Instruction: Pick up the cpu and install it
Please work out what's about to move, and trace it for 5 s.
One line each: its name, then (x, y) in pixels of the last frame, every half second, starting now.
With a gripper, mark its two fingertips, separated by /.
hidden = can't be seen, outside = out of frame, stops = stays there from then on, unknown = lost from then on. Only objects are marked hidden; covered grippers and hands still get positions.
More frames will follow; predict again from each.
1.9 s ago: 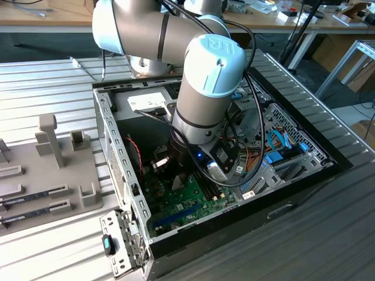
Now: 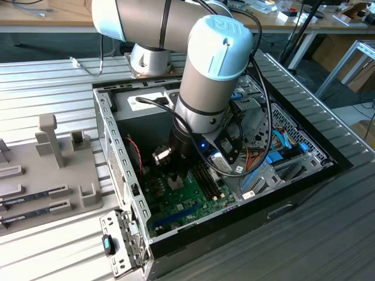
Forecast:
gripper: (184, 174)/(172, 178) (186, 173)/(186, 173) (195, 170)/(195, 170) (200, 168)/(200, 168) (204, 165)/(203, 166) (206, 161)/(206, 161) (206, 161)/(206, 161) (201, 156)/(201, 156) (196, 152)/(195, 152) (192, 149)/(192, 149) (189, 144)/(189, 144)

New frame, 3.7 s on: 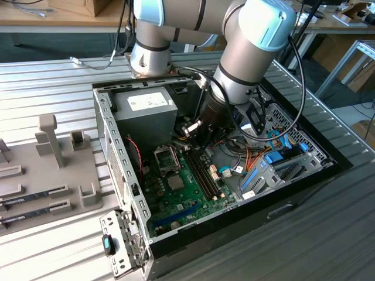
gripper: (198, 154)/(198, 154) (195, 151)/(194, 151) (191, 147)/(191, 147) (188, 143)/(188, 143) (187, 143)/(187, 143) (185, 145)/(185, 145) (184, 144)/(184, 144) (182, 142)/(182, 142) (181, 145)/(181, 145) stops

